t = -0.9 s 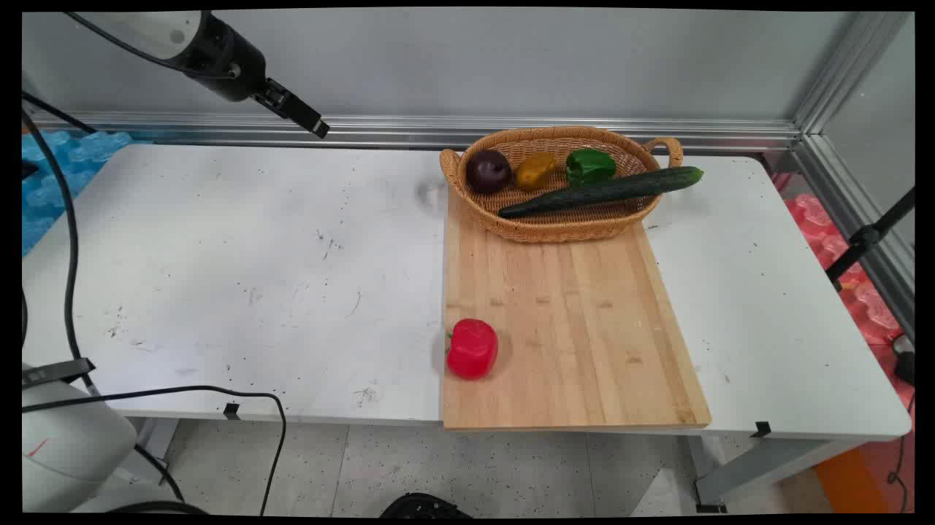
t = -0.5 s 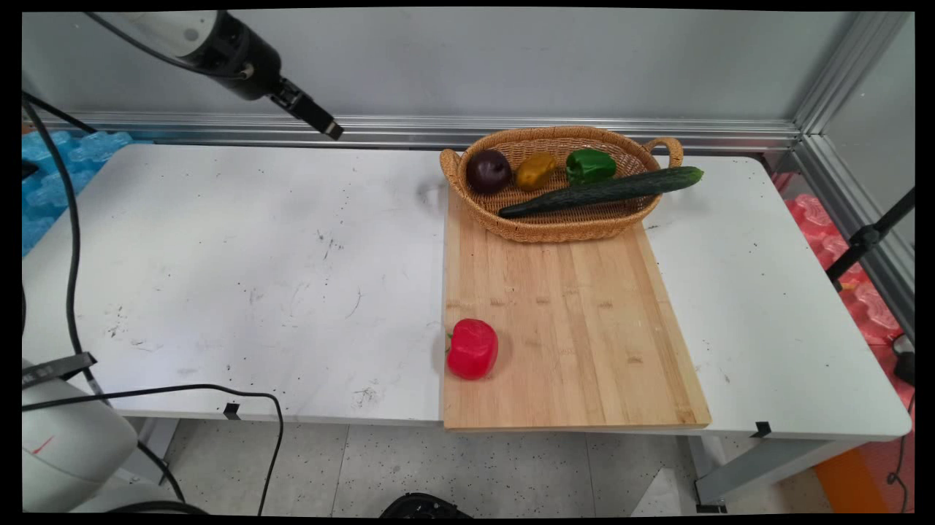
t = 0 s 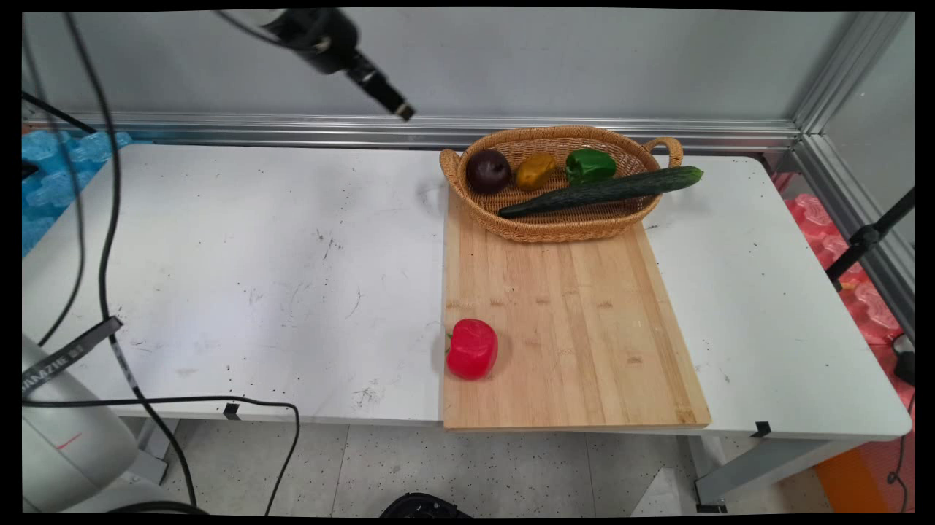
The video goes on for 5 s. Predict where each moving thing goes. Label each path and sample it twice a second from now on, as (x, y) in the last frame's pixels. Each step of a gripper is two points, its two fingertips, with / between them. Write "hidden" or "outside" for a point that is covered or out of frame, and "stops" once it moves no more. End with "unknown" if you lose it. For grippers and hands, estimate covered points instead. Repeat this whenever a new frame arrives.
yellow potato: (538, 172) (538, 172) (538, 172) (538, 172) (538, 172) (538, 171) (541, 150) (544, 129) (553, 129) (568, 162) (587, 207)
robot gripper: (406, 118)/(409, 109) (483, 112)/(484, 103) (523, 127)/(526, 112) (531, 145)/(531, 130) (540, 164)/(537, 148) (548, 179)/(542, 163) (551, 160)/(545, 141) (555, 140)/(548, 120) (560, 142)/(555, 119) (568, 178)/(570, 149) (581, 225)/(590, 194)

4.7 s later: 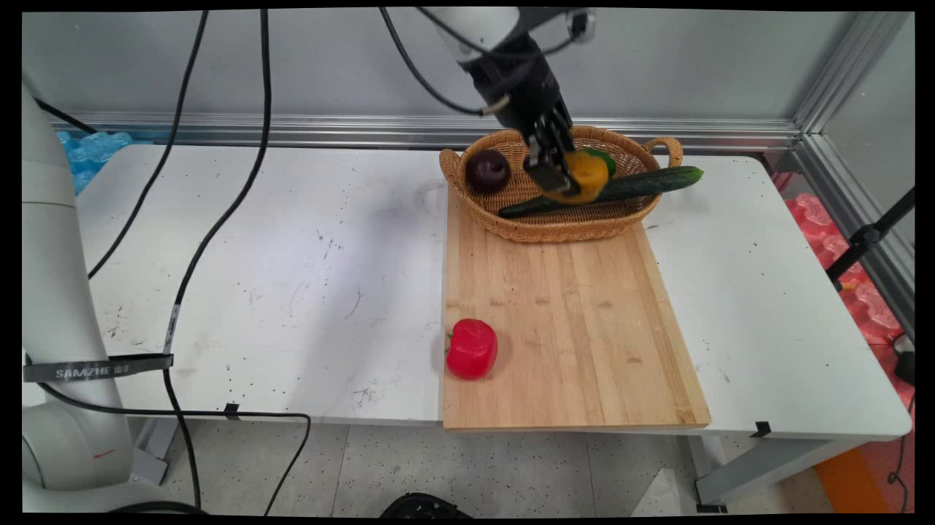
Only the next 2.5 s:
yellow potato: (576, 176) (596, 234) (617, 291) (638, 323) (649, 341) (653, 347)
robot gripper: (571, 194)/(577, 163) (590, 252)/(600, 221) (608, 310)/(624, 278) (628, 343)/(641, 311) (637, 359)/(654, 326) (638, 366)/(659, 331)

